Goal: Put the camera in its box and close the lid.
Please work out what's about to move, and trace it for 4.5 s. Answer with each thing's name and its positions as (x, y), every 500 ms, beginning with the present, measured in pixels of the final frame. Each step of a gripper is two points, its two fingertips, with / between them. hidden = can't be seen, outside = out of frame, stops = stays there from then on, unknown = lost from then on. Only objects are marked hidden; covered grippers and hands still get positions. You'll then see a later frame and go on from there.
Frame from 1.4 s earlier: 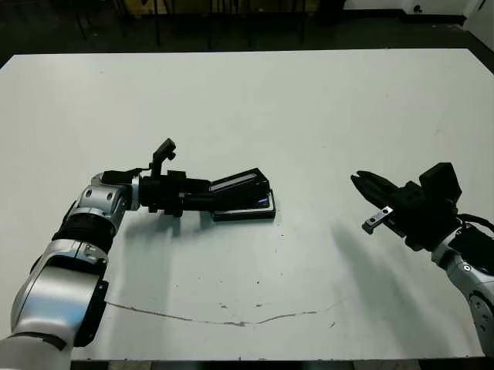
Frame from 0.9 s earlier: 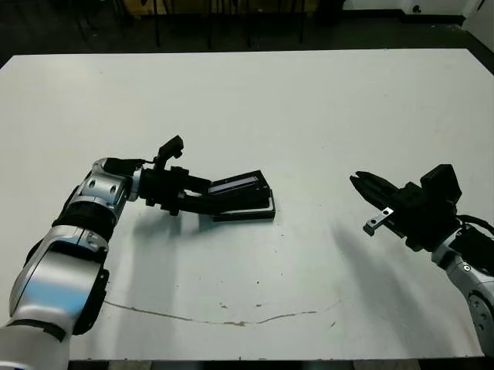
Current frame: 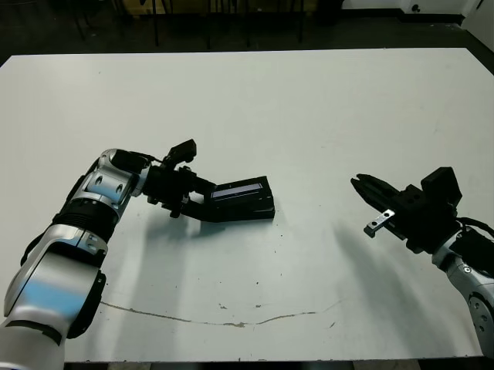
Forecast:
left gripper: (230, 214)/(228, 192) (232, 214)/(229, 191) (233, 217)/(230, 192) (233, 220)/(230, 191) (234, 221)/(231, 190) (231, 223)/(230, 188) (219, 231)/(222, 188) (213, 235)/(211, 191) (232, 228)/(212, 192) (250, 221)/(212, 192)
right gripper: (350, 180)/(357, 175) (352, 179)/(358, 174) (352, 180)/(358, 176) (352, 181)/(358, 177) (353, 181)/(358, 177) (353, 181)/(358, 176) (352, 180)/(357, 176) (348, 181)/(354, 176) (344, 182)/(351, 177) (340, 182)/(347, 178)

